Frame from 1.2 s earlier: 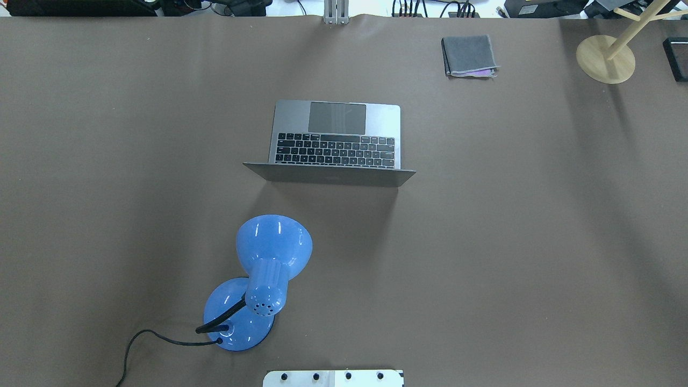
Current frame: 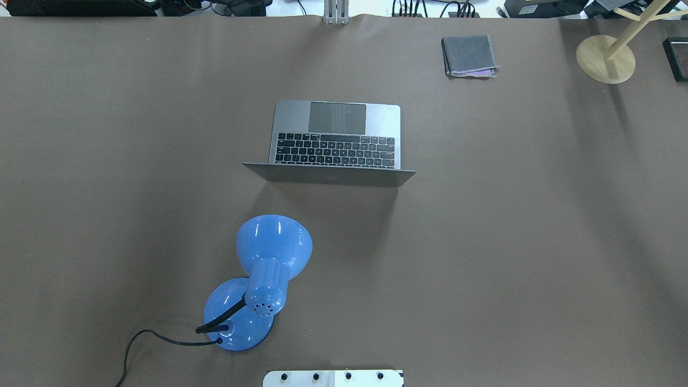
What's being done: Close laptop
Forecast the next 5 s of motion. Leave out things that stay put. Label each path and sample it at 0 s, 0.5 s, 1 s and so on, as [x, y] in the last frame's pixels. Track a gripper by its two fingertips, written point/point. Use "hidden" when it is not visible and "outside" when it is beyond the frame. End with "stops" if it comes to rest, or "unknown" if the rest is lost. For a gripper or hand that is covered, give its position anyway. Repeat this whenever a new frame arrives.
robot's left gripper: outside outside outside outside outside [67, 175]/[90, 169] [190, 181]/[190, 181] [218, 187]/[218, 187] [235, 187]/[235, 187] [243, 183]/[243, 183] [253, 172]/[253, 172]
robot's right gripper: outside outside outside outside outside [585, 187]/[599, 189] [486, 212]/[486, 212] [442, 211]/[442, 211] [424, 201]/[424, 201] [411, 187]/[411, 187] [403, 178]/[403, 178]

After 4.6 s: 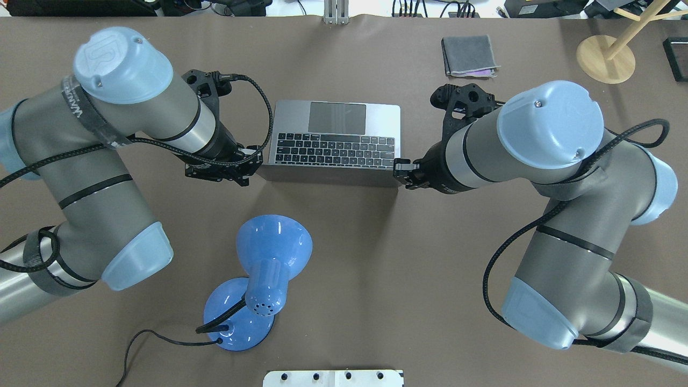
robot's left gripper: [246, 181]/[246, 181] [255, 170]/[255, 170] [259, 148]/[259, 148] [264, 118]/[264, 118] [273, 109]/[273, 109] [276, 105]/[276, 105] [276, 108]/[276, 108] [275, 102]/[275, 102] [167, 104]/[179, 102] outside outside
robot's right gripper: [409, 184]/[409, 184] [402, 177]/[402, 177] [401, 170]/[401, 170] [395, 137]/[395, 137] [390, 110]/[390, 110] [387, 106]/[387, 106] [381, 109]/[381, 109] [386, 101]/[386, 101] [457, 74]/[457, 74] [625, 72]/[646, 74] outside

